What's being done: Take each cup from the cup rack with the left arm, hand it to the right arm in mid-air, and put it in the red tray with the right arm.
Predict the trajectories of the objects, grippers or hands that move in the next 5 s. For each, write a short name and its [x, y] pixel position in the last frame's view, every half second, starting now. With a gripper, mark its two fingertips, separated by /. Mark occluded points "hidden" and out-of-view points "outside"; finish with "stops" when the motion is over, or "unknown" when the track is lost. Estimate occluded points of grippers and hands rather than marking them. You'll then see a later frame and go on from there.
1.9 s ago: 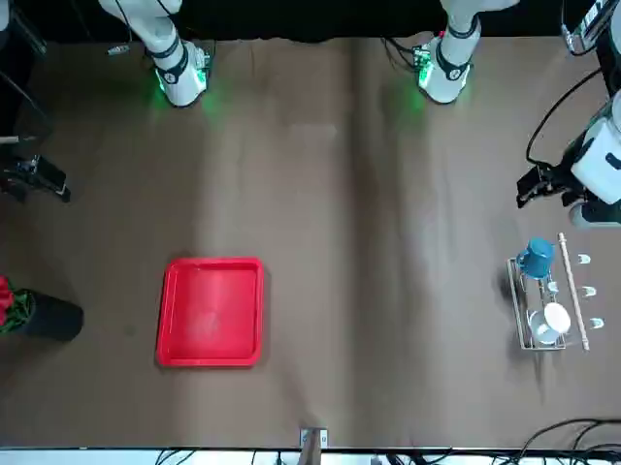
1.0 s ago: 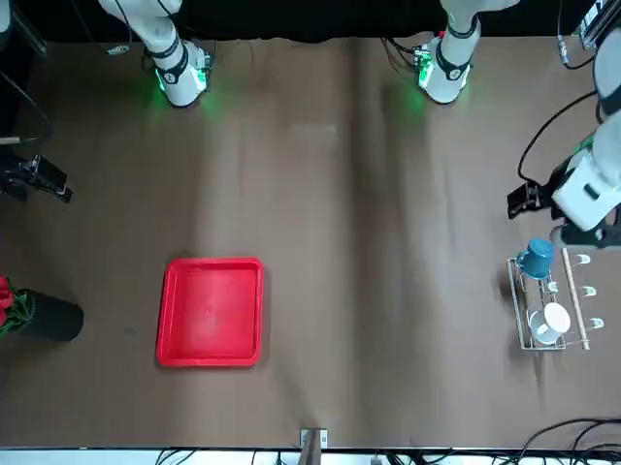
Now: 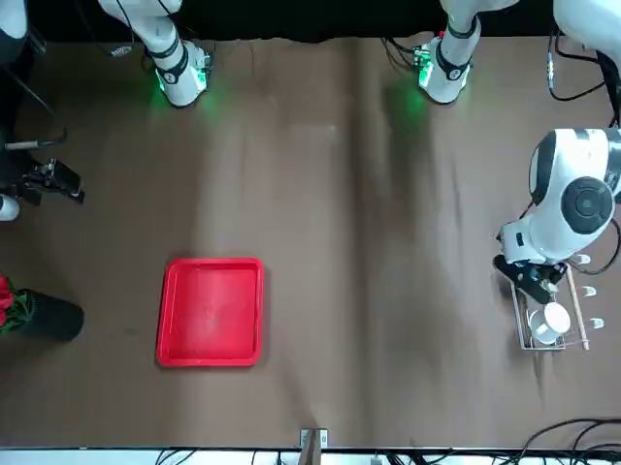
blue cup: hidden [536, 259] [536, 259] [536, 259] [536, 259] [537, 258] [544, 254] [550, 250] [535, 237] [486, 213] [438, 189]
left gripper: [83, 196]/[81, 202] [90, 196]/[87, 202] [91, 196]/[88, 202] [92, 196]/[89, 203] [93, 196]/[90, 203] [93, 197]/[90, 203] [94, 197]/[91, 203] [94, 197]/[91, 203] [100, 200]/[97, 207] [114, 210]/[111, 217] [128, 219]/[125, 226]
right gripper: [501, 256]/[519, 273] [521, 262]/[542, 280] [522, 257]/[544, 273] [523, 256]/[545, 271] [524, 255]/[545, 270] [526, 253]/[547, 267] [534, 247]/[554, 261] [542, 242]/[562, 255] [528, 228]/[547, 243] [483, 202]/[499, 219] [438, 176]/[451, 196]

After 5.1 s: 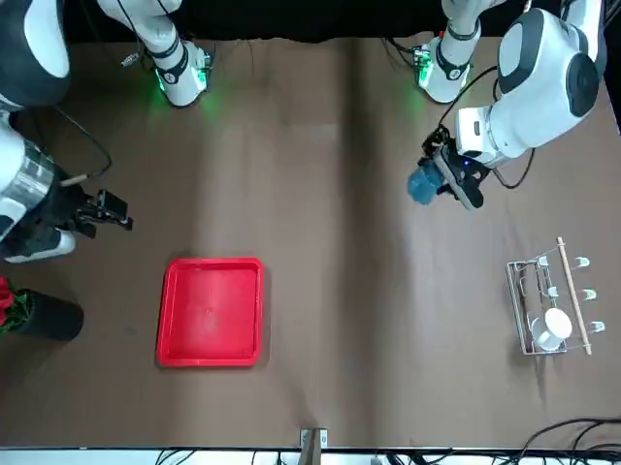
blue cup: [425, 183] [393, 169] [362, 156] [342, 156] [324, 158] [315, 167] [306, 175] [301, 178] [298, 179] [280, 201] [233, 237]
left gripper: [132, 222]/[129, 229] [161, 233]/[158, 240] [191, 242]/[188, 249] [229, 235]/[225, 242] [260, 224]/[258, 230] [276, 201]/[274, 206] [292, 177]/[290, 183] [298, 168]/[296, 173] [295, 171]/[293, 177] [278, 195]/[277, 200] [235, 232]/[234, 237]
right gripper: [426, 170]/[439, 190] [395, 153]/[405, 178] [365, 139]/[374, 169] [346, 141]/[354, 171] [329, 145]/[338, 175] [320, 153]/[330, 183] [310, 162]/[322, 191] [307, 167]/[319, 194] [309, 167]/[317, 195] [320, 171]/[327, 203] [363, 204]/[380, 231]

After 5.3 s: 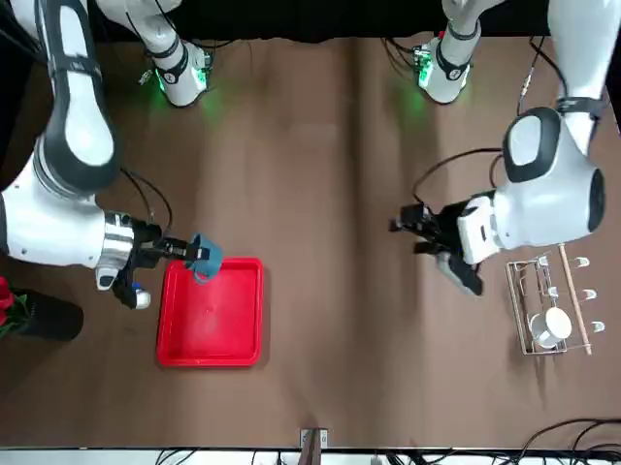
blue cup: [205, 258] [195, 283] [186, 306] [180, 314] hidden hidden hidden hidden [181, 313] stops
white cup: [551, 328] [551, 328] [551, 328] [551, 328] [551, 328] [552, 331] [551, 331] [549, 329] [552, 335] [566, 334] [567, 316]
left gripper: [210, 253]/[208, 258] [202, 276]/[200, 282] [194, 296]/[193, 303] [184, 303]/[183, 311] [180, 306]/[179, 315] [180, 306]/[179, 315] [182, 301]/[174, 317] [186, 292]/[165, 321] [180, 291]/[158, 321] [143, 272]/[134, 292] [114, 255]/[113, 267]
right gripper: [390, 226]/[413, 248] [448, 246]/[470, 270] [501, 268]/[522, 293] [525, 300]/[540, 326] [534, 316]/[554, 336] [538, 318]/[558, 338] [538, 318]/[557, 338] [536, 316]/[554, 337] [538, 321]/[558, 340] [552, 320]/[573, 340] [554, 301]/[576, 323]

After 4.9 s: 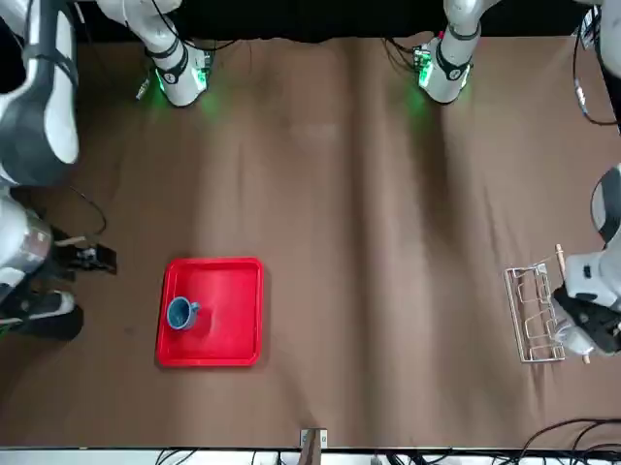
white cup: [576, 333] [541, 269] [451, 225] [391, 185] [360, 183] [331, 189] [304, 215] [301, 222] stops
left gripper: [116, 259]/[115, 271] [109, 246]/[106, 254] [150, 239]/[146, 247] [193, 247]/[188, 255] [222, 255]/[218, 252] [249, 259]/[246, 246] [275, 253]/[269, 237] [278, 244]/[273, 232] [284, 234]/[280, 228] [291, 224]/[288, 225] [292, 222]/[289, 225]
right gripper: [563, 320]/[584, 340] [531, 251]/[552, 275] [447, 208]/[463, 238] [389, 169]/[399, 203] [360, 169]/[369, 203] [331, 177]/[341, 210] [304, 202]/[318, 231] [300, 209]/[315, 237] stops

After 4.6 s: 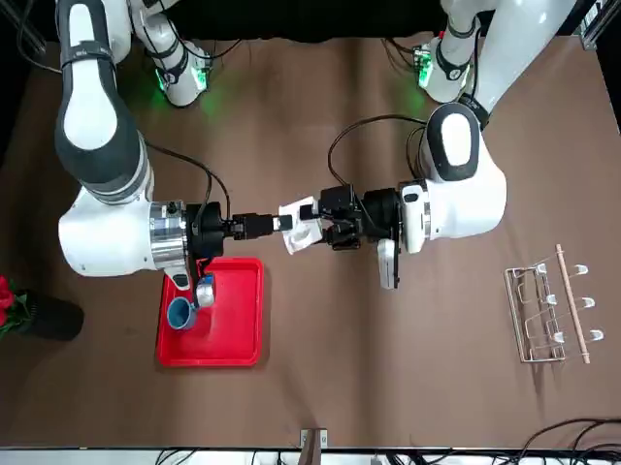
white cup: [300, 224] [300, 224] [302, 220] [292, 231] [269, 252] [246, 274] [230, 292] [217, 308] hidden hidden hidden
left gripper: [292, 222]/[289, 225] [292, 222]/[289, 225] [296, 218]/[293, 221] [288, 228]/[285, 231] [270, 247]/[266, 244] [249, 268]/[243, 262] [235, 286]/[228, 279] [225, 303]/[219, 295] [222, 309]/[221, 301] [218, 315]/[223, 306] [214, 319]/[227, 302]
right gripper: [300, 211]/[314, 239] [300, 212]/[314, 239] [305, 214]/[315, 241] [329, 233]/[338, 259] [372, 243]/[388, 267] [421, 253]/[445, 273] [461, 256]/[478, 269] [495, 255]/[500, 260] [508, 246]/[512, 251] [521, 236]/[523, 242] [518, 212]/[520, 218]

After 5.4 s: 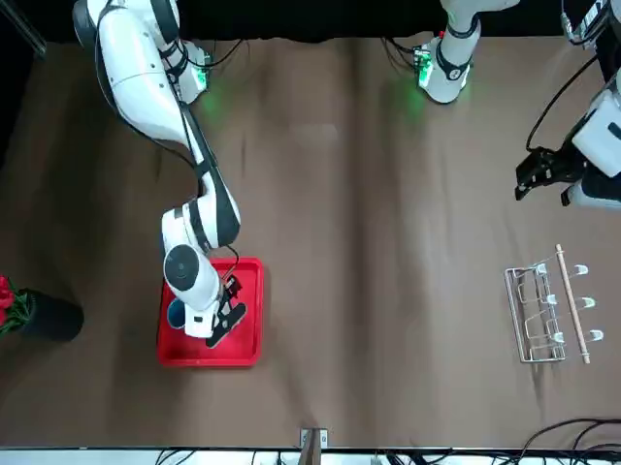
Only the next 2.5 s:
left gripper: [212, 323]/[231, 298] [186, 304]/[201, 284] [161, 285]/[171, 269] [136, 260]/[138, 249] [102, 221]/[99, 222] [70, 198]/[67, 204]

